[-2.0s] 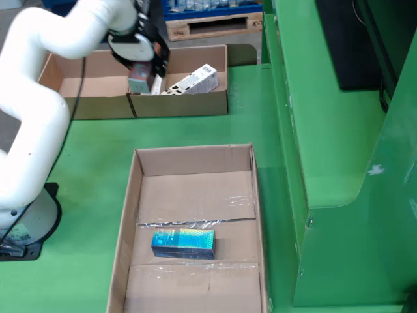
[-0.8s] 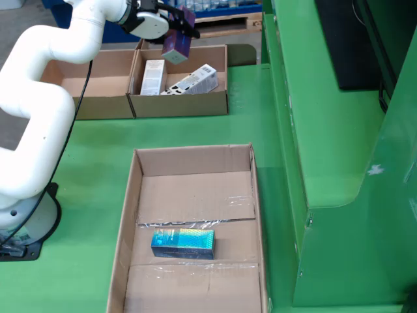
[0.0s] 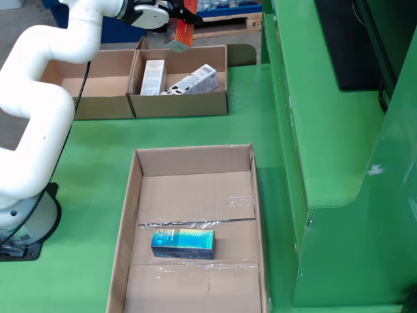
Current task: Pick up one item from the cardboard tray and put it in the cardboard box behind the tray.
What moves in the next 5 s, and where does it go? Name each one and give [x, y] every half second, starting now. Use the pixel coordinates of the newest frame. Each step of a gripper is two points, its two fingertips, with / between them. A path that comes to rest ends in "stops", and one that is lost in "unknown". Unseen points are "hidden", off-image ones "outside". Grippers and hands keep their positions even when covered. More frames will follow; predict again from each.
shiny red carton: [182, 23] [182, 23] [182, 23] [182, 23] [182, 24] [183, 30] [184, 41] [185, 51] [185, 62] [185, 70] [185, 70]
robot's right gripper: [184, 29]/[197, 22] [184, 29]/[197, 22] [184, 29]/[197, 22] [185, 29]/[197, 22] [184, 29]/[197, 22] [186, 39]/[198, 31] [187, 49]/[199, 42] [185, 58]/[197, 51] [185, 67]/[198, 60] [186, 79]/[198, 72] [186, 79]/[198, 72]

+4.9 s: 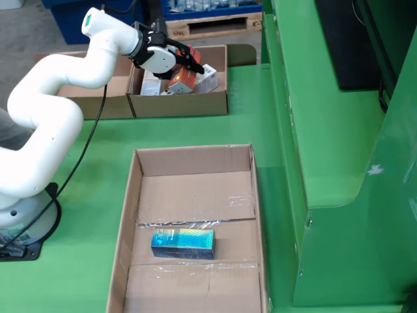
shiny red carton: [185, 70] [185, 70] [185, 73] [193, 75] [206, 76] [212, 77] stops
robot's right gripper: [186, 79]/[198, 72] [186, 79]/[198, 72] [180, 81]/[201, 68] [172, 81]/[201, 62] [170, 81]/[200, 61] [170, 81]/[200, 61] [170, 81]/[200, 61] [170, 81]/[200, 61] [169, 80]/[200, 61] [170, 68]/[199, 40] [167, 46]/[194, 8]

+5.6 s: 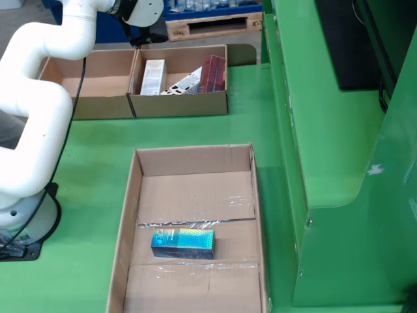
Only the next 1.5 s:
robot's right gripper: [164, 32]/outside [170, 34]/outside [180, 32]/[210, 5] [195, 32]/[224, 9]

